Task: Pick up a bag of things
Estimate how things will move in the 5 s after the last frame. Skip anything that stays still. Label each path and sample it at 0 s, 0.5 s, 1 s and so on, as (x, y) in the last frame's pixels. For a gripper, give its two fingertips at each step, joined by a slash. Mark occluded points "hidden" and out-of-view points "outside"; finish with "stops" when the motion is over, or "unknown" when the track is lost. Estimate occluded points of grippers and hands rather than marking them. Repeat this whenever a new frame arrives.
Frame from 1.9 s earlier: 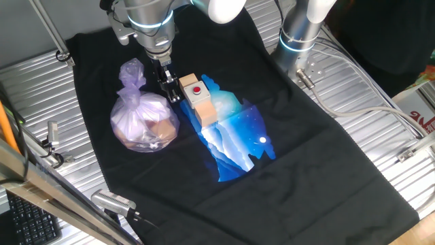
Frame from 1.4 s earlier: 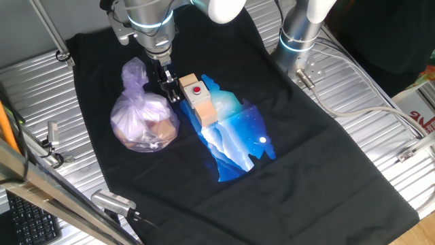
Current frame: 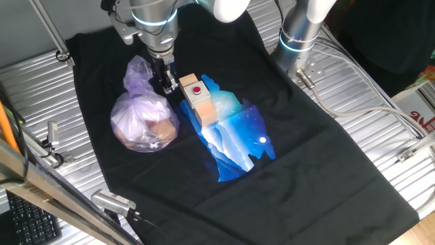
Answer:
gripper: (168, 93)/(166, 91) (167, 92)/(167, 92) (168, 92)/(167, 91) (170, 96)/(163, 87) (169, 100)/(154, 82) (159, 101)/(142, 80) (151, 103)/(134, 82) (146, 103)/(129, 83) (144, 106)/(127, 86) (142, 109)/(125, 90) (143, 114)/(126, 94)

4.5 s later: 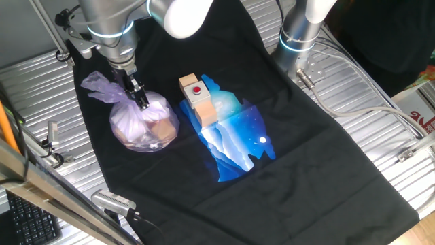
gripper: (142, 109)/(125, 90) (143, 114)/(126, 94) (144, 116)/(127, 96) (144, 115)/(130, 98) (143, 115)/(131, 99) (142, 114)/(133, 101) (138, 109)/(136, 107) (137, 108)/(137, 108) (137, 108)/(137, 108) (137, 106)/(137, 106) (137, 105)/(137, 104)

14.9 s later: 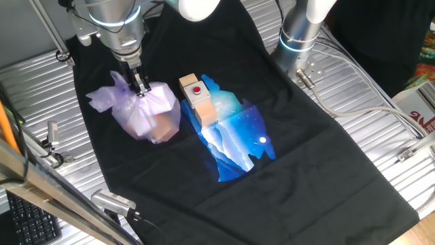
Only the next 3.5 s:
purple plastic bag of items: (141, 110) (140, 107) (139, 104) (140, 102) (141, 100) stops
gripper: (140, 96)/(140, 96) (139, 92)/(139, 92) (139, 90)/(139, 90) (140, 88)/(140, 87) stops

